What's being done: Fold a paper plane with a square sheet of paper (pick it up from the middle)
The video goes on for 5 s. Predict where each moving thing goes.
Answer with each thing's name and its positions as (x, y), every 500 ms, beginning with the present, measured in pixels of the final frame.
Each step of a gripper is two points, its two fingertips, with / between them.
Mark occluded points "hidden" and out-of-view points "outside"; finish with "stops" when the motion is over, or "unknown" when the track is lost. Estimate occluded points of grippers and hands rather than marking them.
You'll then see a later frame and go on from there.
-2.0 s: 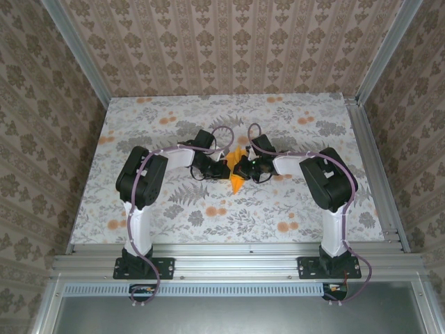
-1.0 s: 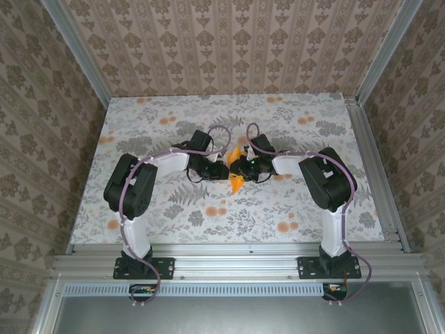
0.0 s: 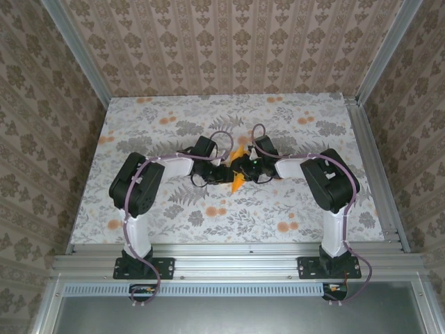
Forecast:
robot's left gripper: (229, 181)/(233, 181) (231, 182)/(233, 182) (231, 182)/(232, 182) (230, 182)/(232, 183) (231, 182)/(232, 183) (230, 182)/(232, 183) (230, 182)/(232, 183) (230, 182)/(234, 183) (232, 182)/(238, 183) (235, 188)/(238, 188) (234, 188)/(237, 188)
robot's right gripper: (229, 170)/(234, 174) (230, 170)/(234, 175) (230, 170)/(234, 174) (234, 166)/(239, 171) (241, 163)/(243, 165) (236, 162)/(237, 163) (240, 162)/(241, 163) stops

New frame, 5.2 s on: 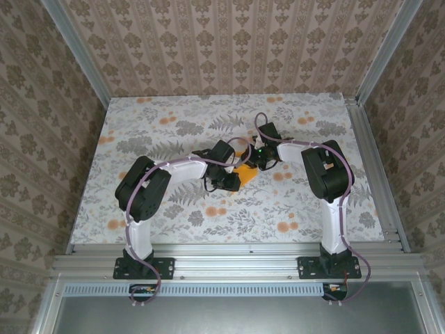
robot's right gripper: (241, 163)/(241, 163) (241, 163)/(241, 163) (242, 163)/(243, 163) (232, 180)/(233, 180) (237, 176)/(237, 177) (242, 170)/(242, 170) (242, 166)/(243, 166) (248, 157)/(248, 158) (255, 148)/(255, 149) (258, 142)/(259, 142) (238, 167)/(238, 167)

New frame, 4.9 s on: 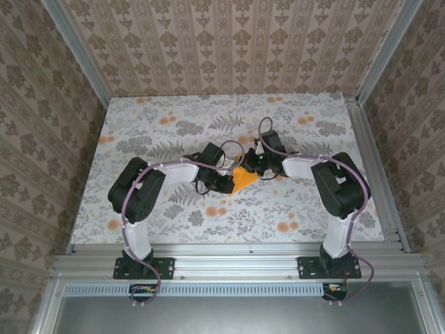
robot's left gripper: (231, 191)/(232, 191) (231, 192)/(232, 192) (229, 196)/(229, 196) (226, 201)/(226, 202) (237, 183)/(238, 183) (237, 180)/(237, 180) stops
robot's right gripper: (238, 164)/(238, 164) (239, 171)/(239, 171) (239, 172)/(239, 172) (239, 170)/(240, 170) (239, 166)/(241, 168) (248, 163)/(252, 167) (247, 167)/(252, 171) (242, 163)/(248, 167) (239, 162)/(245, 166) (235, 161)/(240, 164) (235, 165)/(238, 167)

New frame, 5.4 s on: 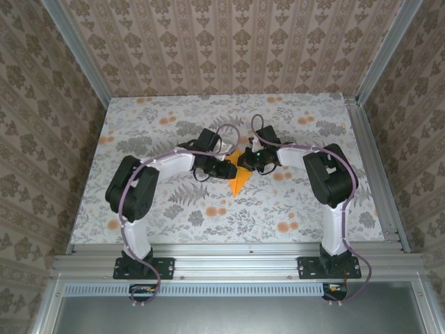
orange folded paper: (238, 170) (236, 165) (233, 155) (233, 150) (232, 147) (232, 147) (232, 147) (232, 146) (231, 154) (230, 163) (230, 172)
robot's left gripper: (232, 176)/(235, 176) (215, 167)/(227, 168) (214, 173)/(226, 168) (220, 165)/(229, 157) (223, 165)/(231, 157) (229, 160)/(233, 156) (230, 161)/(231, 159) (228, 160)/(228, 160) (202, 153)/(202, 153) (200, 171)/(200, 171) (218, 185)/(220, 188)
robot's right gripper: (236, 166)/(237, 166) (236, 160)/(237, 160) (234, 148)/(234, 148) (234, 144)/(234, 144) (234, 141)/(235, 141) (234, 140)/(234, 141) (235, 142)/(235, 142) (235, 141)/(237, 145) (254, 145)/(259, 150) (261, 151)/(268, 157) (270, 154)/(276, 161)

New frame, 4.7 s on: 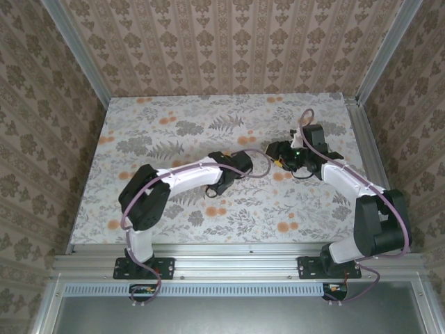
orange folded paper: (229, 167) (230, 175) (232, 184) stops
robot's left gripper: (208, 179)/(208, 179) (223, 188)/(228, 194) (227, 178)/(238, 184) (204, 176)/(215, 176) (202, 179)/(212, 177) (201, 180)/(212, 178) (207, 183)/(217, 180) (216, 187)/(225, 183) (218, 185)/(226, 181) (221, 182)/(227, 179) (224, 184)/(224, 184)
robot's right gripper: (265, 152)/(271, 159) (270, 157)/(276, 164) (263, 170)/(268, 174) (233, 185)/(234, 186) (229, 191)/(230, 192) (233, 194)/(234, 194) stops

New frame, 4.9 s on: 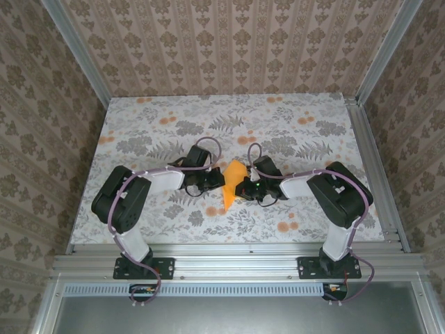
robot's left gripper: (223, 184)/(224, 183) (223, 186)/(223, 186) (222, 185)/(222, 185) (222, 186)/(223, 186) (222, 185)/(228, 185) (221, 192)/(226, 192) (220, 194)/(220, 194) (216, 194)/(222, 194) (220, 193)/(223, 193) (222, 193)/(222, 193) (224, 192)/(224, 192)

